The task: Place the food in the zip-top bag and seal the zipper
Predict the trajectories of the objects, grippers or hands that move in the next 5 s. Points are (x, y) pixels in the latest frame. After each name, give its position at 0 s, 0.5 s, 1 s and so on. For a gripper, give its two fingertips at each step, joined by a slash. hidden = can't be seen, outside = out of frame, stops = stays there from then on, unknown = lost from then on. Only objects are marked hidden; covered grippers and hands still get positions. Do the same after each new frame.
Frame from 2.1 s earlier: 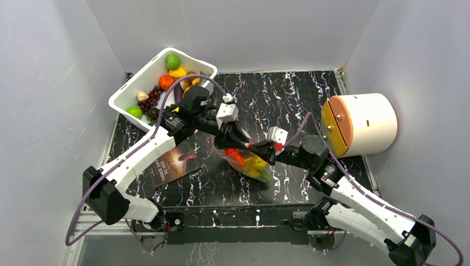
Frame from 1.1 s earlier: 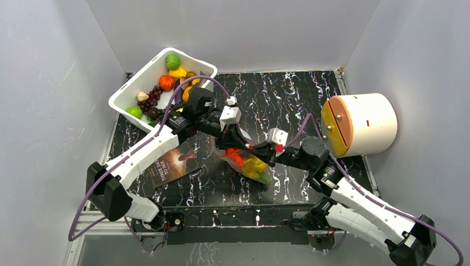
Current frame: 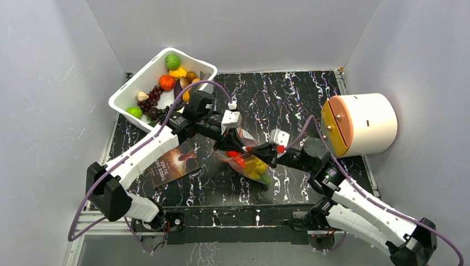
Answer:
robot's left gripper: (245, 150)/(245, 151) (246, 147)/(245, 147) (244, 147)/(243, 147) (243, 147)/(243, 147) (243, 147)/(243, 148) (243, 147)/(243, 148) (238, 146)/(238, 148) (242, 136)/(241, 150) (245, 141)/(243, 148) (245, 146)/(244, 150) (246, 147)/(245, 148)

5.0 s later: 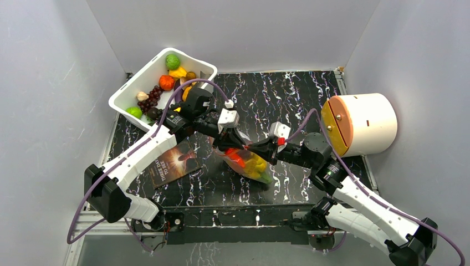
clear zip-top bag of toy food: (245, 159) (241, 160) (236, 160) (234, 159) (235, 156) (247, 153) (259, 150) (262, 146) (249, 137) (244, 139) (244, 138)
robot's left gripper: (246, 147)/(246, 148) (244, 147)/(244, 147) (240, 144)/(240, 144) (237, 143)/(237, 143) (233, 144)/(233, 144) (226, 151)/(226, 151) (230, 154)/(230, 154) (234, 142)/(234, 142) (221, 124)/(224, 128) (213, 109)/(229, 123) (196, 103)/(217, 109)
robot's right gripper: (247, 148)/(247, 148) (251, 146)/(251, 146) (254, 140)/(254, 140) (257, 135)/(257, 135) (261, 127)/(261, 127) (286, 119)/(286, 119) (294, 123)/(294, 123) (287, 116)/(290, 115) (276, 110)/(298, 104) (278, 114)/(299, 111) (280, 114)/(299, 112)

